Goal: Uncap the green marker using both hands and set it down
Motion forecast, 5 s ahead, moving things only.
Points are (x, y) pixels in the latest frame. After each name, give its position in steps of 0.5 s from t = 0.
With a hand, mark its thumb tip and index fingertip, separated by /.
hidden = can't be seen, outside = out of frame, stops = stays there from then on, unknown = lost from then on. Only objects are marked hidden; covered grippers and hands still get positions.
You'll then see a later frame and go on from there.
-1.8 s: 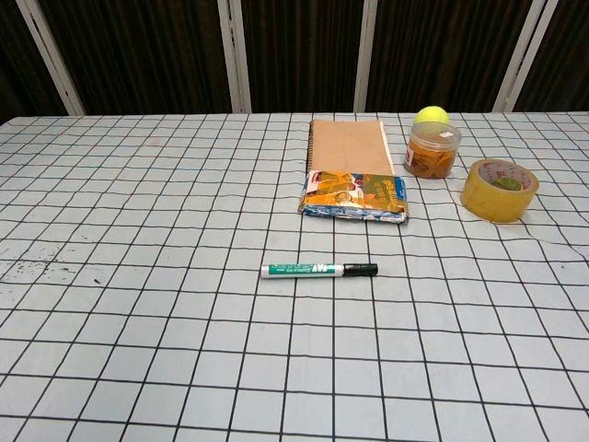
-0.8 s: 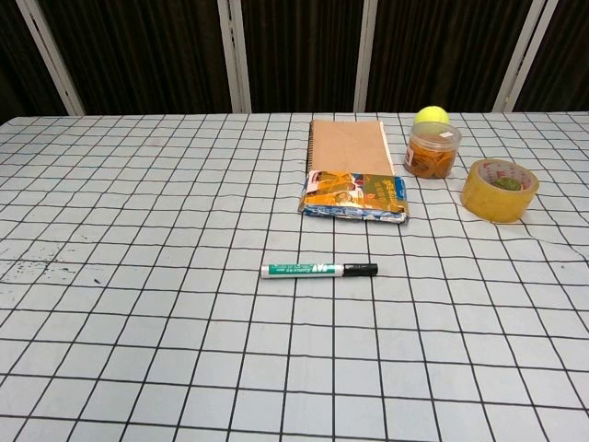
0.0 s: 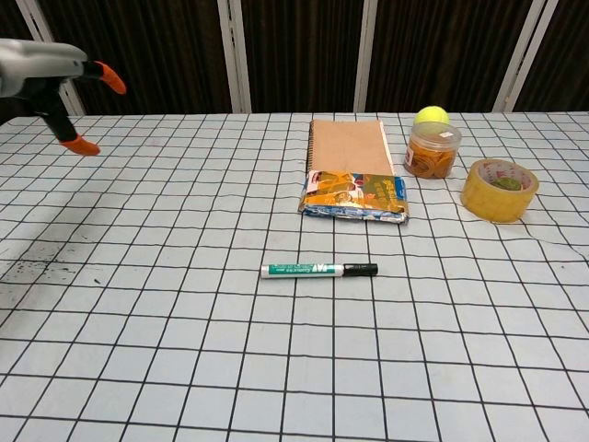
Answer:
black marker cap: (361, 270) (361, 270) (361, 270) (361, 270) (361, 270) (361, 269) (361, 270) (361, 273) (358, 280) stops
left robot hand: (98, 151)/(123, 91) (205, 204)/(231, 155) (265, 244)/(285, 206) (291, 271)/(305, 241) (299, 281)/(309, 258) (299, 279)/(308, 261) (298, 280)/(307, 263) (299, 283)/(308, 266) (296, 284)/(305, 267) (292, 283)/(302, 264) (290, 285)/(302, 263)

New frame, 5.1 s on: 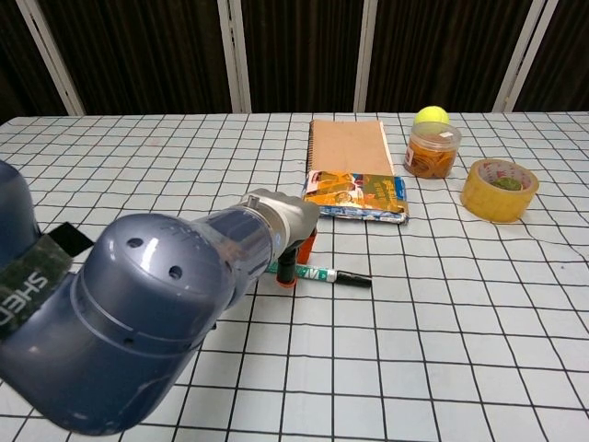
green and white marker body: (299, 272) (297, 274) (284, 243) (226, 176) (252, 148) (298, 149) (324, 153) (336, 154) (338, 155) (339, 157) (341, 159)
black marker cap: (353, 280) (352, 285) (339, 256) (287, 183) (315, 150) (363, 152) (390, 156) (402, 156) (403, 157) (405, 159) (407, 162)
left robot hand: (290, 285)/(302, 263) (289, 287)/(300, 267) (276, 256)/(285, 236) (221, 186)/(230, 168) (247, 158)/(255, 140) (294, 160)/(301, 141) (320, 165)/(326, 145) (332, 166)/(338, 146) (333, 167)/(339, 147) (334, 170)/(341, 149) (336, 172)/(343, 151)
right robot hand: outside outside outside outside outside (514, 180)/(494, 119) (455, 169)/(437, 111) (422, 165)/(416, 124) (421, 171)/(419, 138) (419, 174)/(418, 147) (414, 173)/(415, 149)

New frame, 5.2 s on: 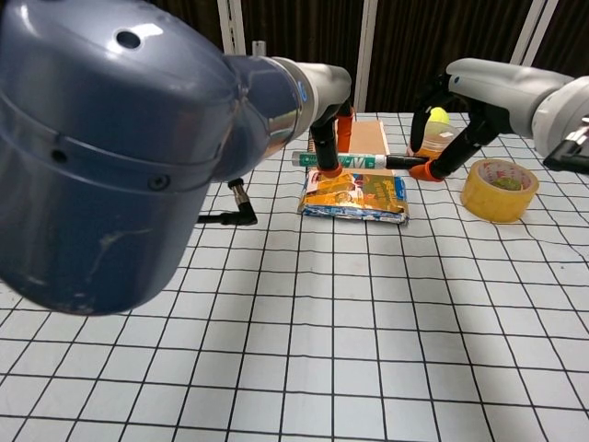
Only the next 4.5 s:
green and white marker body: (341, 160) (344, 163) (346, 165) (346, 164) (346, 164) (342, 161) (324, 167) (286, 210) (278, 245) (278, 245)
black marker cap: (408, 163) (409, 165) (411, 164) (412, 169) (412, 169) (413, 168) (435, 178) (452, 224) (444, 244) (444, 244)
left robot hand: (337, 173)/(343, 152) (338, 175)/(345, 154) (341, 178)/(346, 157) (341, 177)/(346, 155) (341, 177)/(346, 156) (336, 174)/(342, 153) (315, 179)/(321, 159) (276, 204)/(290, 168) (248, 190)/(274, 127) (217, 156)/(248, 91)
right robot hand: (411, 172)/(414, 150) (411, 172)/(422, 157) (408, 171)/(413, 154) (407, 176)/(411, 160) (406, 177)/(410, 161) (409, 176)/(415, 162) (432, 186)/(438, 172) (459, 230)/(455, 198) (474, 237)/(456, 168) (492, 220)/(475, 136)

